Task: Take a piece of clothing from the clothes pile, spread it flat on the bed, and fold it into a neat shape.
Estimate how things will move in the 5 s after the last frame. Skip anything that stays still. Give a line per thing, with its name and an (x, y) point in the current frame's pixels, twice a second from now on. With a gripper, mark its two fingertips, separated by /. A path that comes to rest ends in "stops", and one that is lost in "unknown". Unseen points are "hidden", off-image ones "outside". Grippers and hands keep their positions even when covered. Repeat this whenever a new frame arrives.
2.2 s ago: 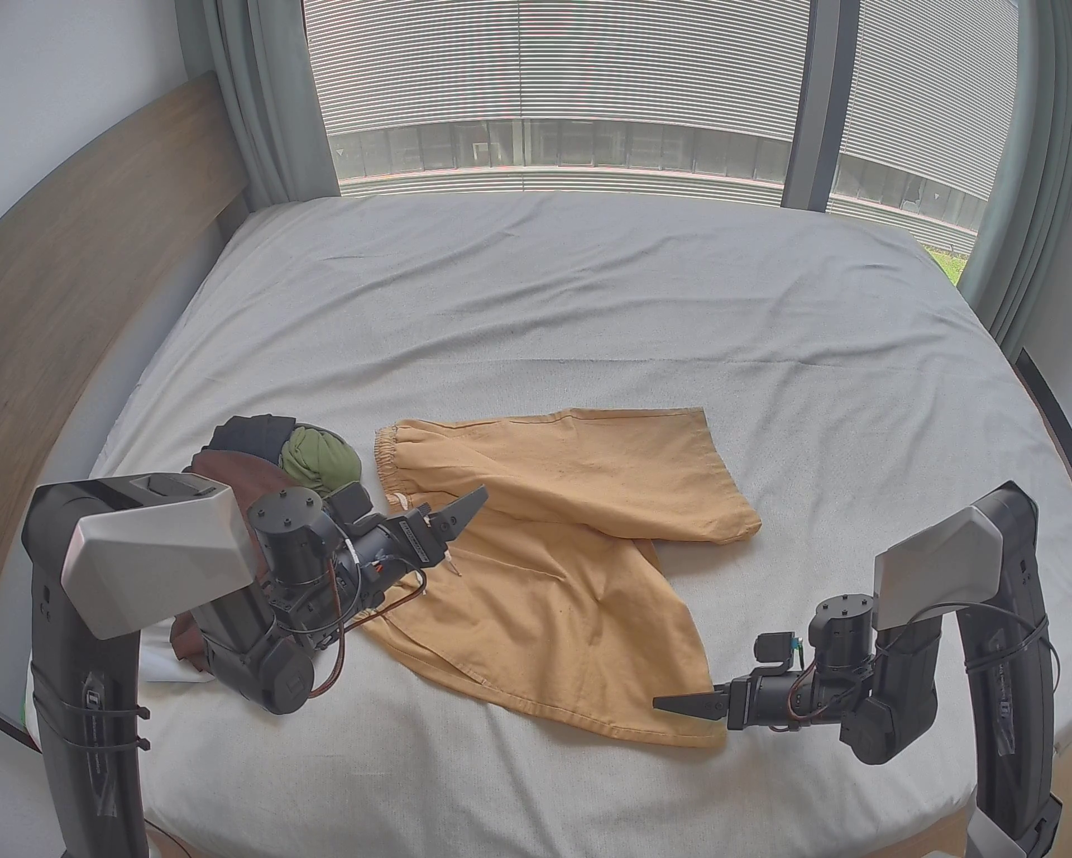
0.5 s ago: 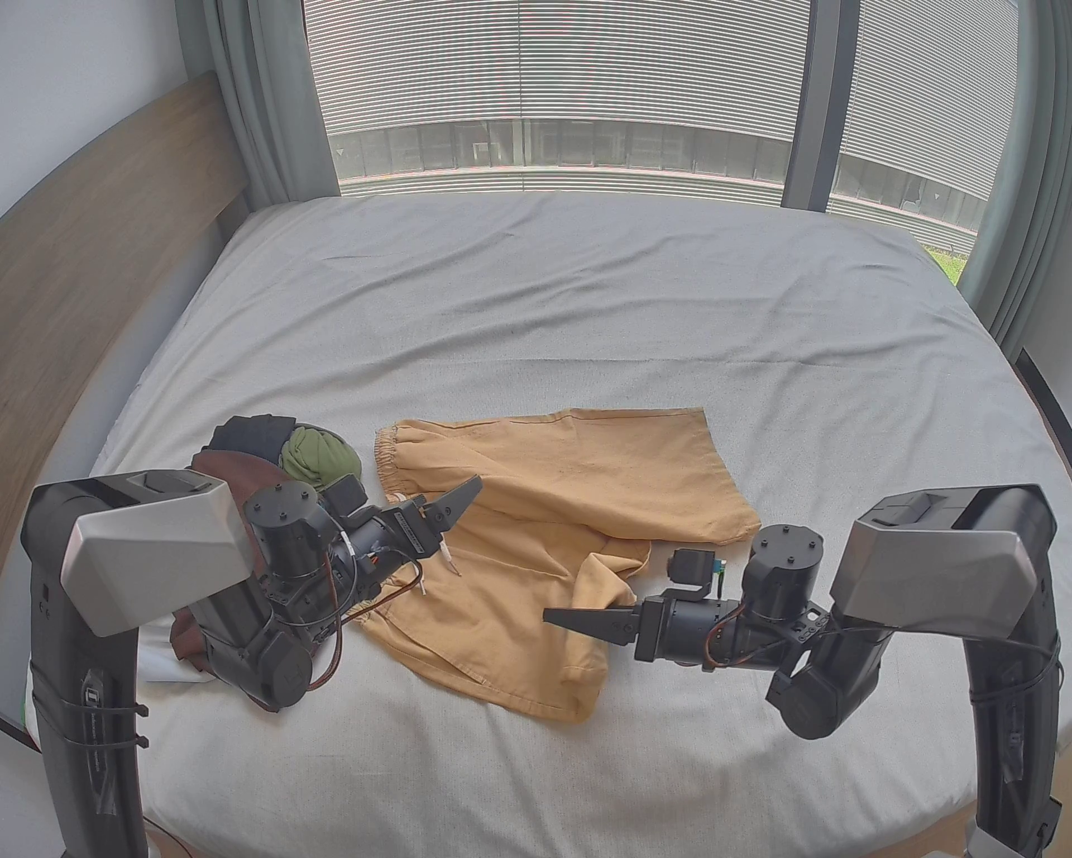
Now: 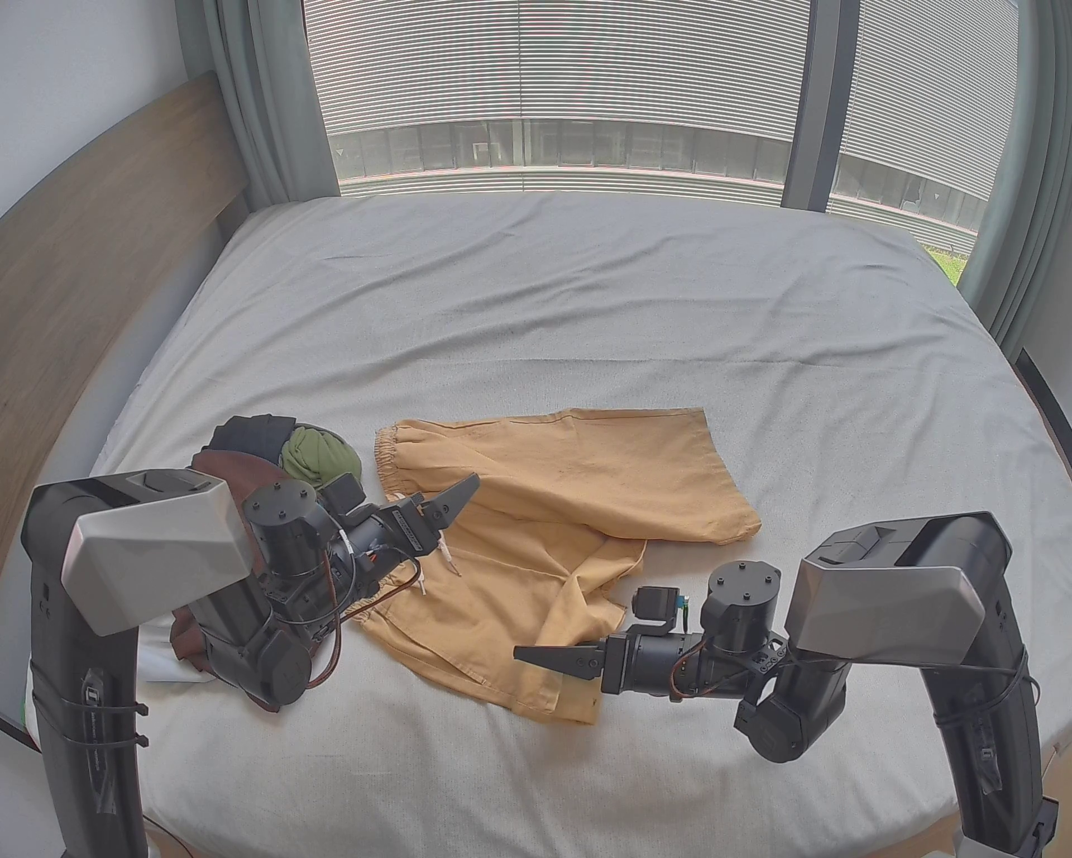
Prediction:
tan shorts: (541, 541) (541, 543) (542, 543) (543, 544) (544, 545) (555, 555) stops
robot's right gripper: (516, 646)/(549, 640) (583, 619)/(616, 625) (597, 622)/(629, 632) (604, 609)/(623, 617) (635, 603)/(637, 604) (716, 543)/(718, 544) (752, 535)/(754, 536) (762, 545)/(764, 546) (754, 555)/(793, 572) (724, 637)/(767, 633) (687, 683)/(732, 675)

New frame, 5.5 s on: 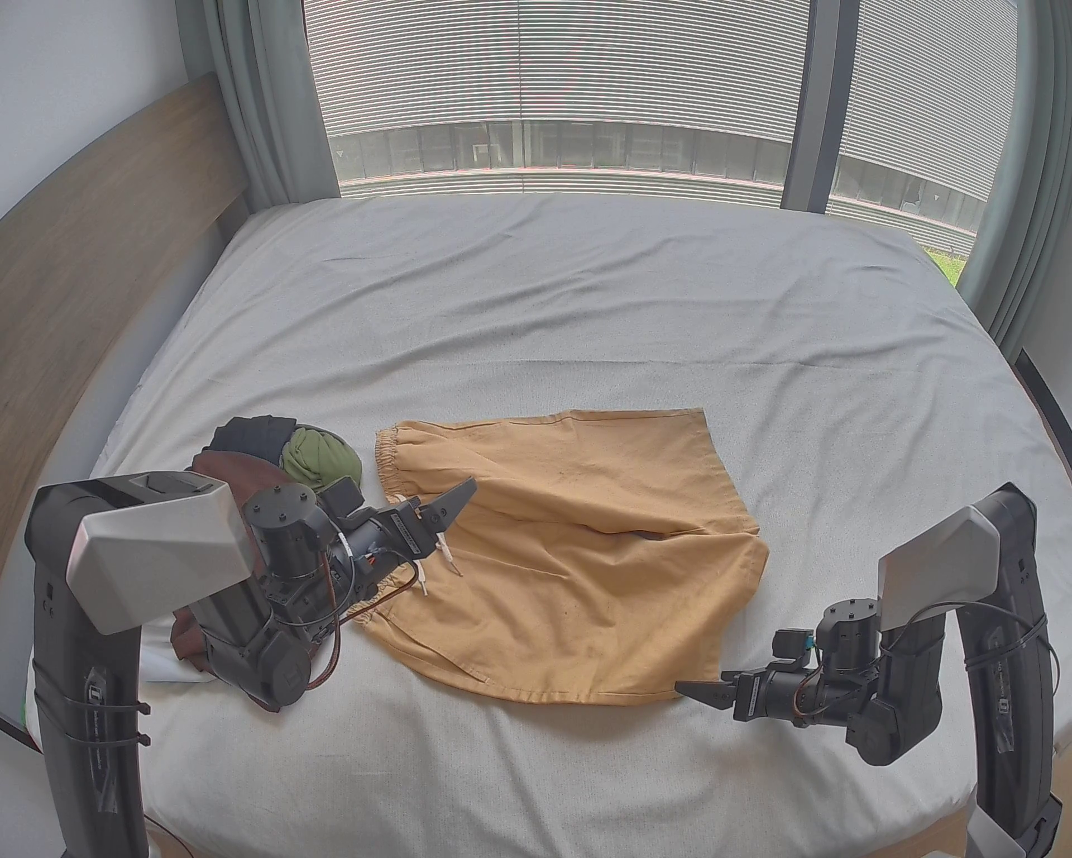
robot's left gripper: (417, 498)/(471, 482) (417, 497)/(470, 481) (416, 496)/(469, 480) (416, 497)/(470, 481) (417, 497)/(470, 482) (414, 506)/(468, 490) (364, 547)/(418, 535) (346, 599)/(398, 583) (351, 615)/(404, 599) (373, 614)/(385, 611) (377, 623)/(381, 621)
robot's right gripper: (677, 689)/(723, 680) (677, 689)/(720, 681) (677, 689)/(719, 681) (676, 691)/(715, 684) (698, 687)/(701, 686) (736, 679)/(738, 679) (759, 698)/(762, 698) (759, 702)/(761, 701) stops

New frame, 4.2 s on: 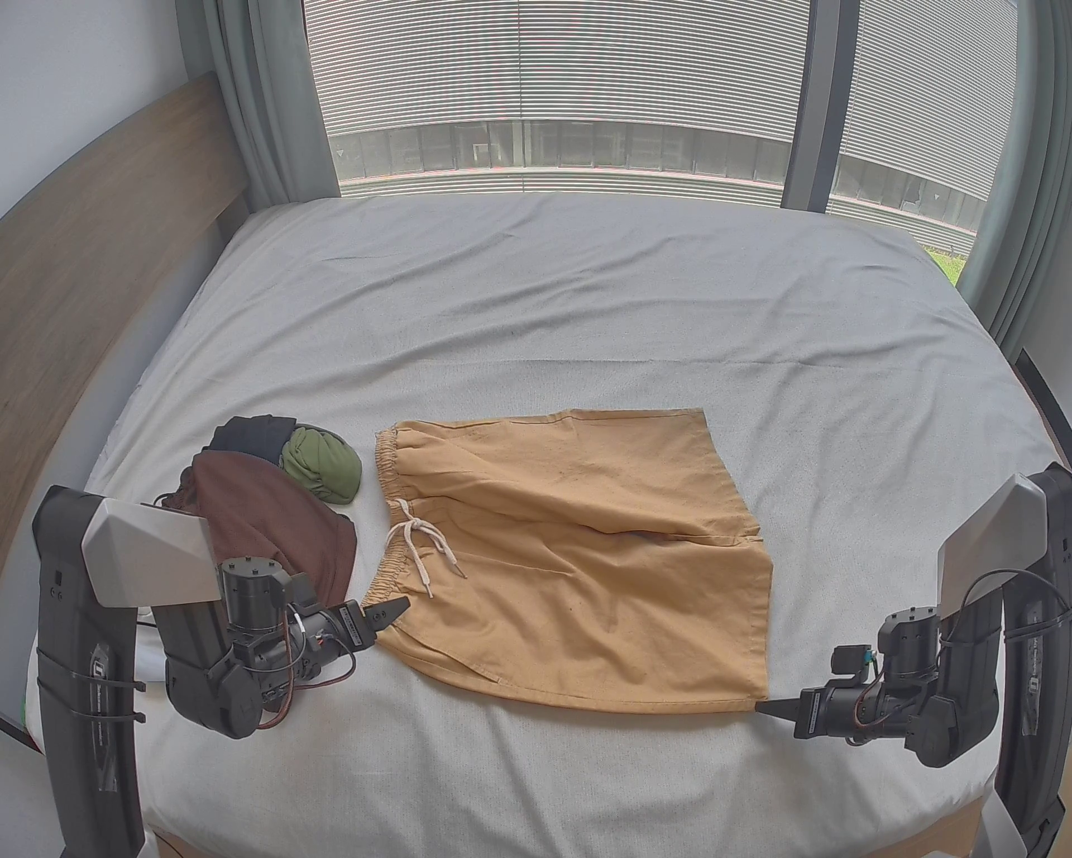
tan shorts: (571, 561) (572, 566) (573, 571) (574, 585) (574, 592) (574, 589) (572, 561) (574, 538) (577, 521) (583, 511) (586, 497)
robot's left gripper: (353, 616)/(405, 600) (378, 614)/(383, 613) (375, 641)/(379, 640) (360, 665)/(364, 665) (354, 684)/(358, 684) (358, 670)/(363, 670) (366, 605)/(371, 604) (365, 572)/(369, 570) (367, 555)/(371, 553) (364, 532)/(368, 530) (359, 517)/(363, 514)
robot's right gripper: (760, 703)/(762, 702) (762, 703)/(764, 703) (769, 710)/(771, 710) (777, 730)/(779, 729) (779, 728)/(781, 727) (780, 715)/(782, 714) (791, 647)/(793, 646) (795, 570)/(797, 569) (794, 510)/(796, 509) (784, 454)/(786, 454) (771, 396)/(773, 396)

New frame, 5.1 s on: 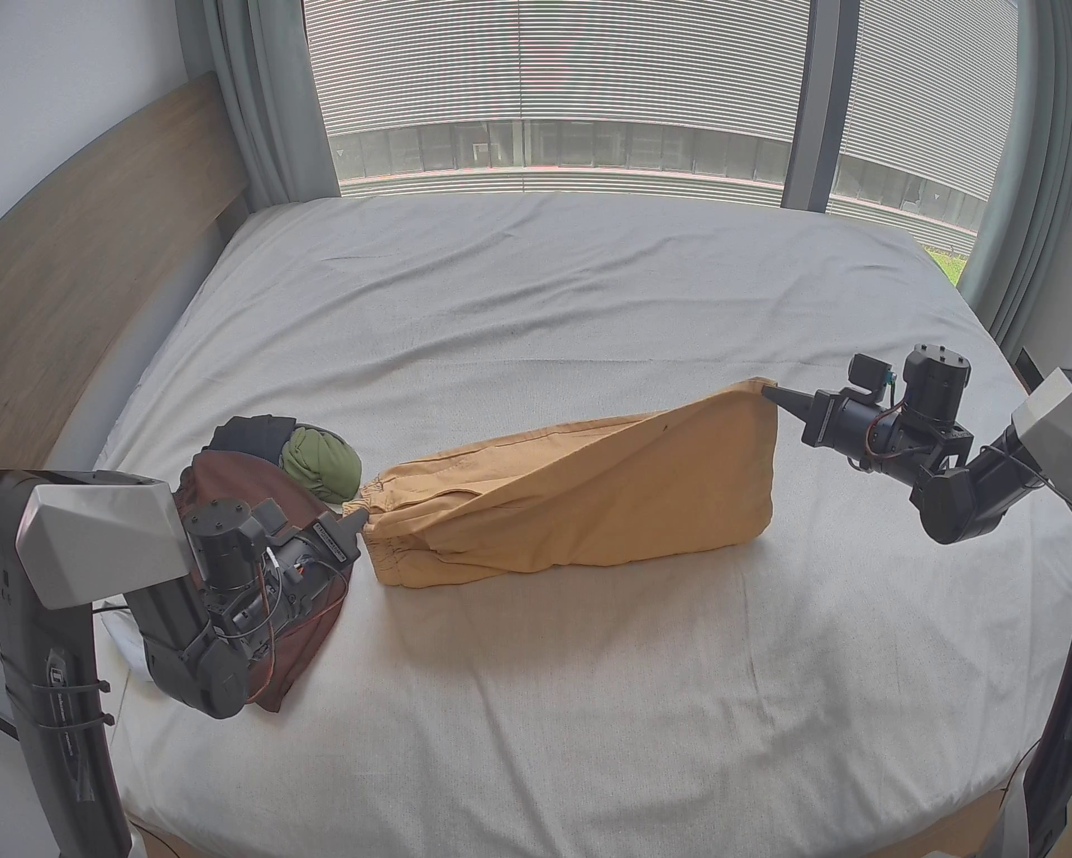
tan shorts: (586, 494) (586, 487) (582, 486) (576, 486) (570, 488) (559, 489) stops
robot's left gripper: (359, 515)/(362, 512) (356, 502)/(359, 499) (354, 499)/(357, 496) (352, 495)/(355, 492) (353, 500)/(359, 495) (335, 505)/(375, 466) (331, 480)/(372, 439) (366, 468)/(415, 444) (374, 499)/(426, 482) (377, 516)/(433, 504) (378, 516)/(433, 505)
robot's right gripper: (769, 387)/(771, 388) (753, 361)/(755, 362) (738, 364)/(740, 365) (724, 375)/(726, 375) (718, 383)/(720, 384) (700, 376)/(745, 383) (707, 415)/(752, 426) (734, 450)/(774, 463) (721, 505)/(761, 518) (707, 520)/(745, 539) (697, 514)/(731, 537)

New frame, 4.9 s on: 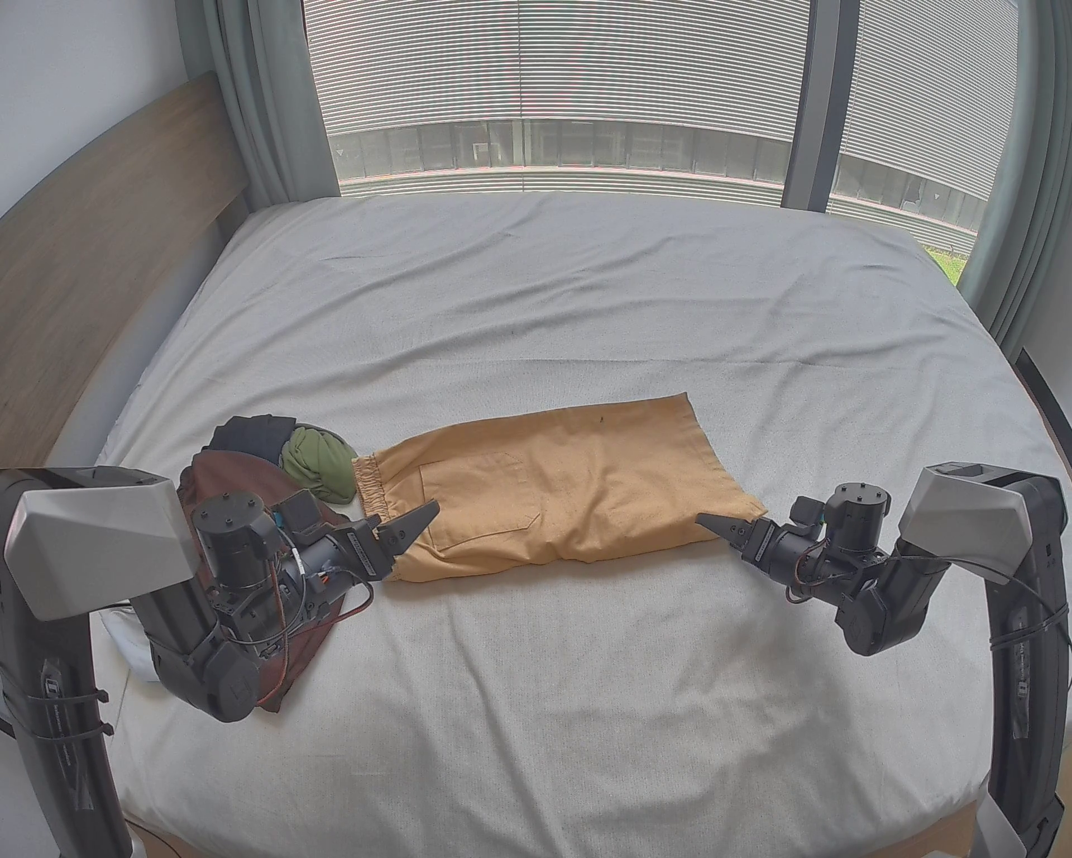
tan shorts: (559, 489) (559, 489) (559, 489) (560, 490) (569, 501) (593, 535) (617, 568) (628, 585) stops
robot's left gripper: (378, 516)/(433, 505) (377, 516)/(432, 505) (377, 515)/(432, 504) (377, 513)/(432, 502) (377, 513)/(432, 501) (377, 512)/(431, 500) (372, 509)/(426, 496) (376, 517)/(431, 504) (400, 561)/(453, 544) (413, 581)/(464, 561) (411, 586)/(461, 563)
robot's right gripper: (700, 515)/(735, 538) (678, 508)/(714, 532) (657, 484)/(694, 508) (654, 491)/(685, 510) (672, 521)/(676, 523) (695, 566)/(699, 567) (747, 615)/(751, 615) (737, 641)/(768, 643) (715, 686)/(768, 683) (699, 700)/(750, 690) (675, 622)/(721, 621)

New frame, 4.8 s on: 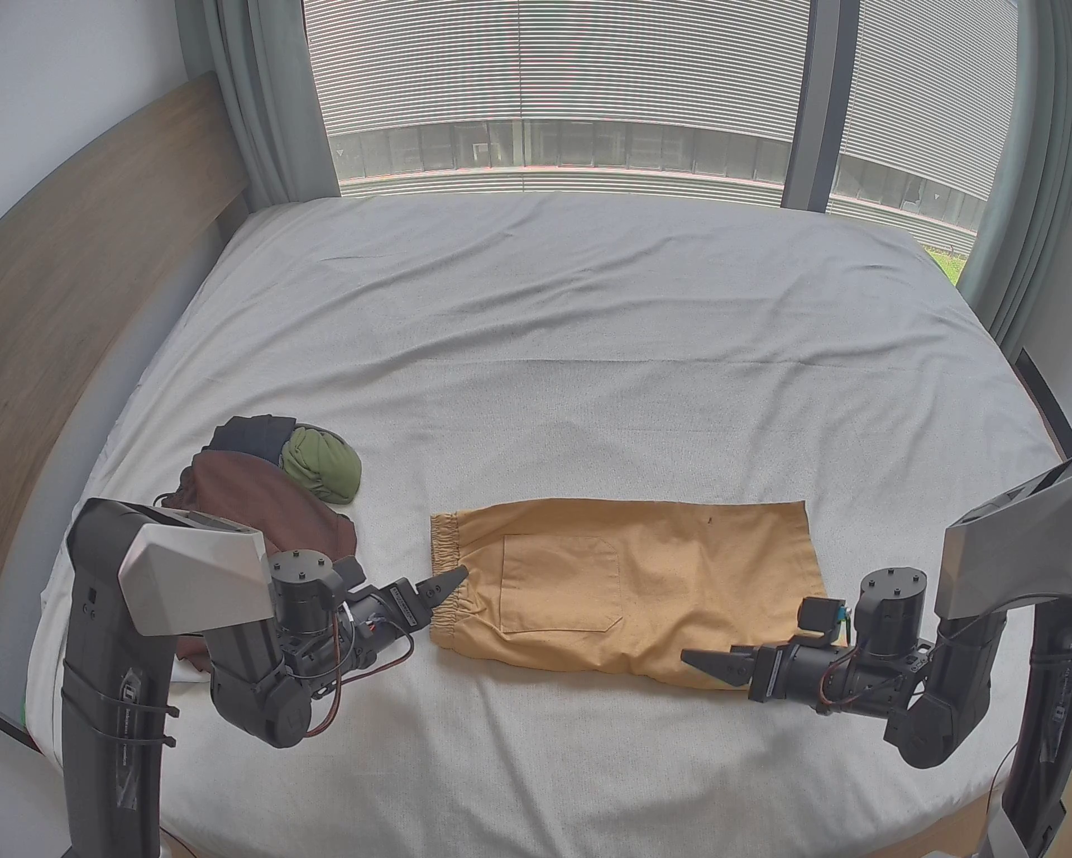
tan shorts: (632, 592) (632, 592) (632, 592) (632, 591) (620, 592) (587, 598) (554, 603) (541, 607) (554, 606) (575, 605) (596, 604)
robot's left gripper: (413, 591)/(463, 569) (423, 598)/(469, 569) (451, 607)/(497, 579) (462, 600)/(503, 574) (462, 587)/(469, 582) (416, 590)/(422, 585) (373, 582)/(379, 577) (350, 585)/(356, 580) (406, 575)/(413, 571) (476, 574)/(483, 570) (534, 561)/(542, 557)
robot's right gripper: (686, 651)/(735, 646) (672, 606)/(717, 607) (680, 598)/(724, 600) (679, 598)/(724, 600) (679, 600)/(723, 602) (680, 602)/(724, 605) (676, 610)/(721, 612) (675, 612)/(720, 614) (684, 603)/(728, 606) (707, 583)/(750, 590) (737, 551)/(776, 562)

